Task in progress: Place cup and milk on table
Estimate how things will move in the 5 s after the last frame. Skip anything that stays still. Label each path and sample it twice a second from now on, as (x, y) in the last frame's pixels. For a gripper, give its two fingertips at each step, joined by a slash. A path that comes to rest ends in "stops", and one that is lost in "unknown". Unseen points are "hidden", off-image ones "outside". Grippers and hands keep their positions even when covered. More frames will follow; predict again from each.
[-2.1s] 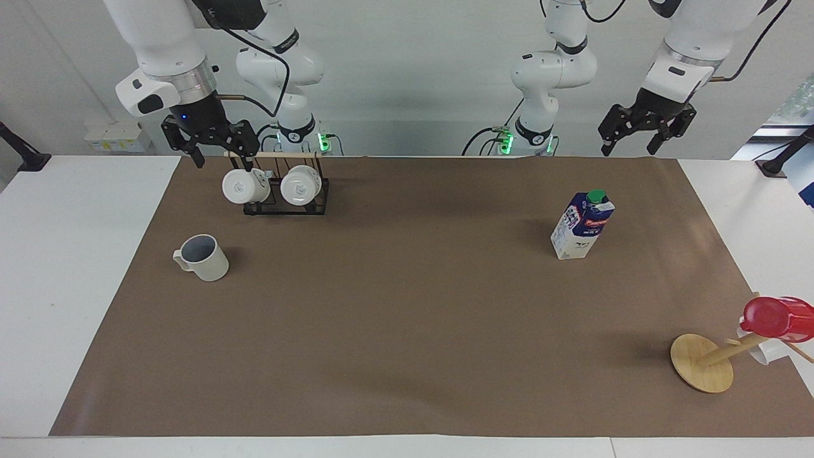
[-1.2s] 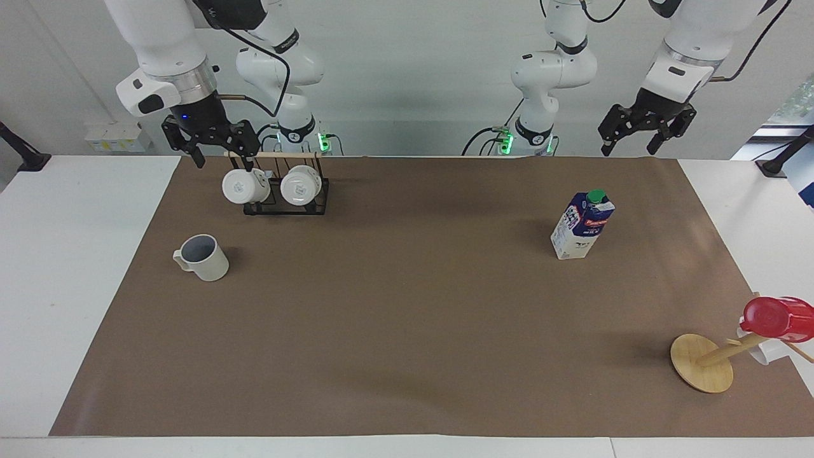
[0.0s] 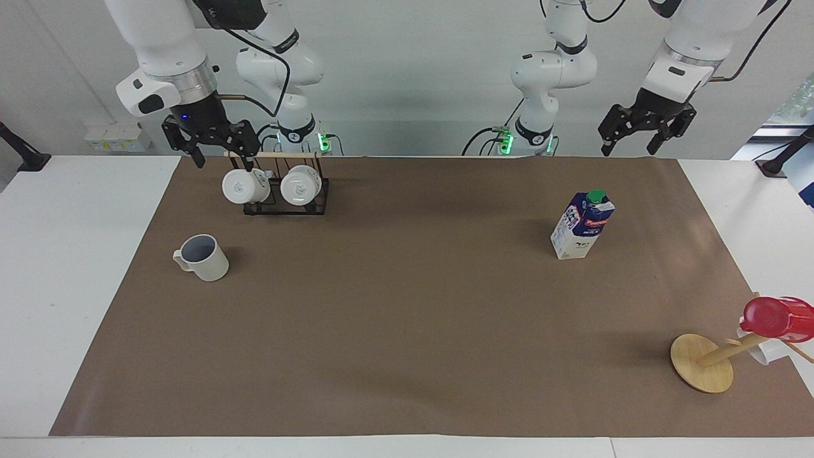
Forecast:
robot's right gripper: (203, 165)/(248, 168) (202, 166)/(247, 170) (201, 166)/(246, 170) (197, 168)/(242, 172) (191, 169)/(236, 174) (167, 185)/(208, 192) (159, 209)/(195, 218) (162, 228)/(195, 238) (164, 238)/(194, 248) (175, 243)/(203, 253) (187, 250)/(195, 252)

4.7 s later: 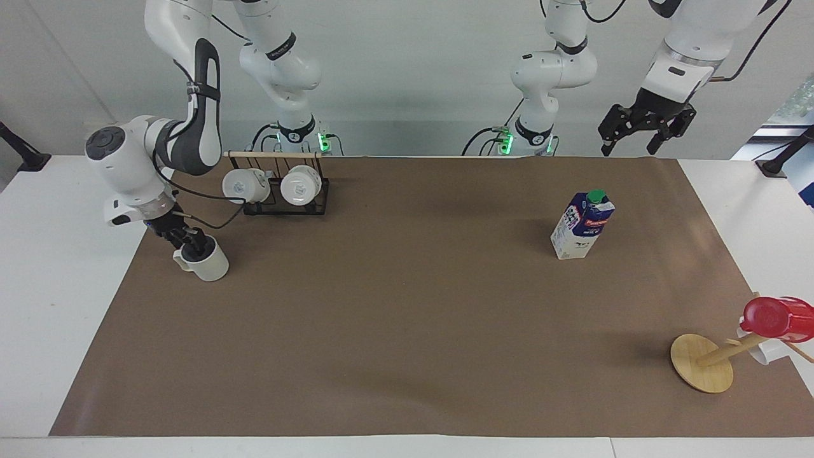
white mug with dark interior: (202, 257) (205, 257) (250, 256) (325, 252) (387, 250) (417, 248) stops
blue and white milk carton: (581, 225) (581, 225) (581, 225) (581, 225) (581, 225) (581, 225) (581, 225) (583, 225) (583, 226) (565, 227) (524, 225)
robot's left gripper: (608, 153)/(650, 151) (608, 153)/(650, 151) (611, 153)/(653, 151) (620, 153)/(661, 150) (605, 167)/(645, 163) (589, 192)/(627, 189) (583, 207)/(619, 205) (580, 214)/(614, 212) (584, 216)/(602, 215) (576, 214)/(593, 213) (525, 210)/(542, 209)
robot's right gripper: (179, 246)/(201, 253) (192, 252)/(193, 252) (239, 248)/(240, 249) (310, 245)/(311, 246) (377, 237)/(378, 238) (412, 237)/(414, 238) (405, 230)/(422, 244) (392, 216)/(419, 233) (337, 200)/(370, 214) (246, 186)/(285, 194) (198, 173)/(242, 180)

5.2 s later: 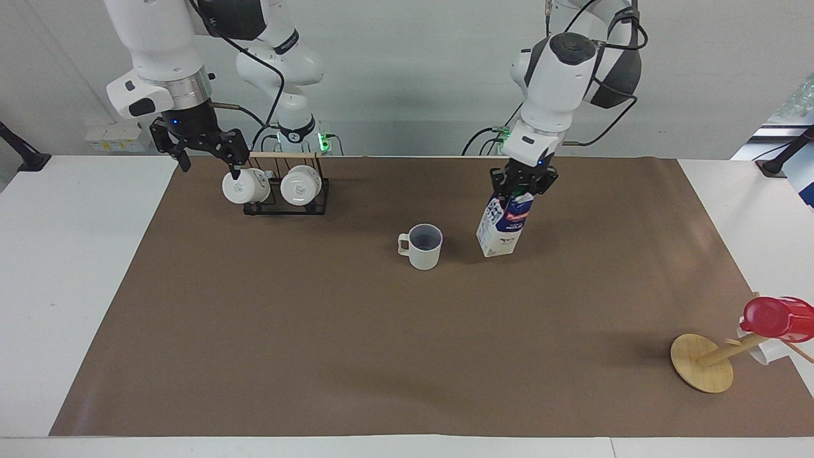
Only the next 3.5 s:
blue and white milk carton: (504, 223) (471, 232) stops
robot's left gripper: (502, 207)/(519, 206) (469, 221)/(485, 220) (468, 227)/(486, 225) (460, 224)/(496, 221) (491, 199)/(530, 195) (562, 189)/(604, 188) (603, 172)/(646, 173) (602, 171)/(645, 172)

